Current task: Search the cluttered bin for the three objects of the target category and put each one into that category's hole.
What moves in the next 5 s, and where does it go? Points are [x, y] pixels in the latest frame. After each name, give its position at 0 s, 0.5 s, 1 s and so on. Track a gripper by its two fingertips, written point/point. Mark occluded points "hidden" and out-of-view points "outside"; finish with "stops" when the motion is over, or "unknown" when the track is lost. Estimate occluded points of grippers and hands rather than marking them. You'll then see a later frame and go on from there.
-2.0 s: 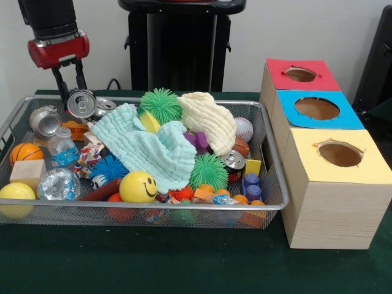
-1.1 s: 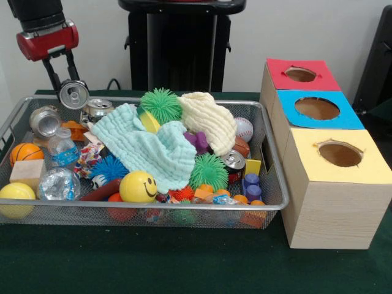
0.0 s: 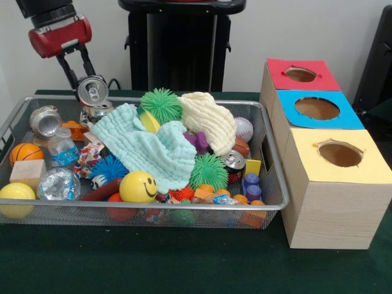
black soda can: [92, 90] [59, 135] [54, 137] stops
gripper: [97, 80]/[85, 86] [105, 78]/[88, 86] [108, 78]/[94, 87] [92, 77]/[81, 85] [60, 80]/[49, 87] [45, 92]/[32, 99] [41, 114]/[26, 122] [35, 127]/[19, 134] [37, 144]/[23, 153] [42, 154]/[28, 163] [38, 148]/[28, 159]

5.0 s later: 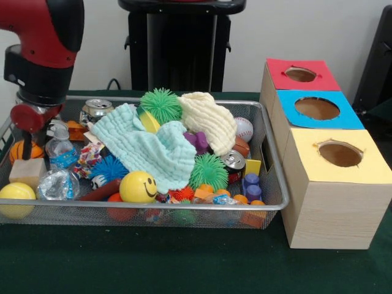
black soda can: [55, 135] [56, 135] [68, 135] stops
small orange basketball: [27, 155] [24, 147] [38, 153] stops
gripper: [39, 150]/[29, 160] [16, 129]/[6, 138] outside outside [5, 106]/outside outside [1, 92]/outside [23, 98]/[7, 103] [47, 107]/[32, 112] [73, 120]/[60, 126] [79, 123]/[67, 130]

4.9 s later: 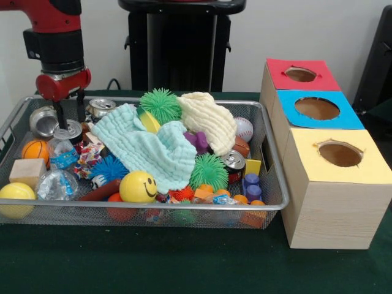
gripper: [79, 123]/[67, 130] [80, 126]/[68, 133] [71, 122]/[58, 129] [42, 107]/[26, 112] [47, 109]/[31, 114] [75, 119]/[63, 125] [80, 126]/[72, 133] [73, 121]/[65, 128] [64, 116]/[54, 124] [62, 116]/[51, 123] [70, 121]/[60, 129]

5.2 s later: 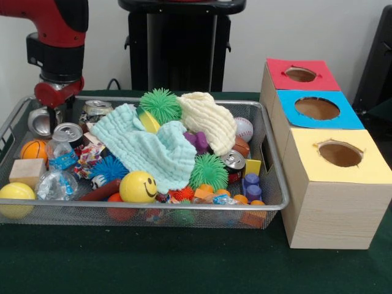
crushed silver can: [44, 122] [43, 124] [42, 124] [42, 124] [40, 125] [38, 124] [34, 122] [34, 121] [33, 117] [29, 103] [13, 92]
gripper: [67, 125]/[57, 132] [63, 134]/[53, 142] [63, 135]/[53, 143] [62, 135]/[54, 144] [59, 135]/[53, 145] [56, 135]/[52, 146] [50, 136]/[46, 147] [48, 136]/[45, 147] [48, 135]/[44, 145] [40, 134]/[39, 137] [28, 125]/[28, 125]

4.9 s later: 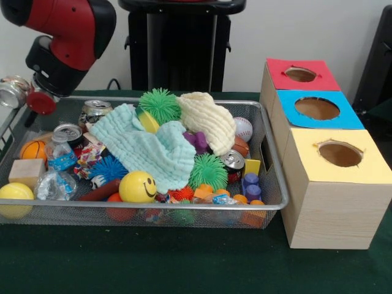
black soda can: [70, 138] [70, 138] [70, 138] [70, 138] [70, 139] [70, 140] [72, 145] [75, 151] [75, 152] [73, 153] [69, 153]
crushed silver and gold can: [96, 114] [96, 114] [96, 114] [96, 114] [96, 114] [98, 114] [102, 115] [100, 112] [101, 112] [96, 119] [86, 129]
clear plastic water bottle: [59, 169] [59, 169] [59, 169] [59, 169] [59, 169] [59, 170] [58, 175] [56, 182] stops
gripper: [28, 125]/[28, 125] [27, 124]/[27, 124] [27, 125]/[27, 125] [32, 133]/[32, 133] [42, 141]/[42, 141] [59, 145]/[59, 145] [69, 147]/[69, 147] [77, 144]/[77, 144] [80, 142]/[80, 142] [90, 149]/[90, 149] [91, 152]/[91, 152]

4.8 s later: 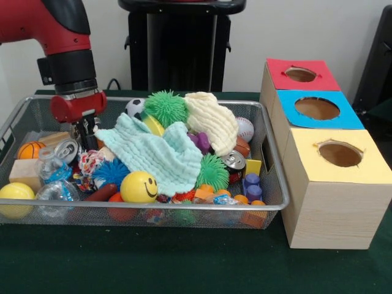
gripper: [92, 152]/[92, 152] [90, 152]/[90, 152] [87, 153]/[87, 153] [82, 146]/[82, 146] [87, 144]/[87, 144] [74, 145]/[74, 145] [60, 134]/[60, 134] [49, 126]/[49, 126] [35, 126]/[35, 126] [35, 126]/[35, 126] [38, 126]/[38, 126]

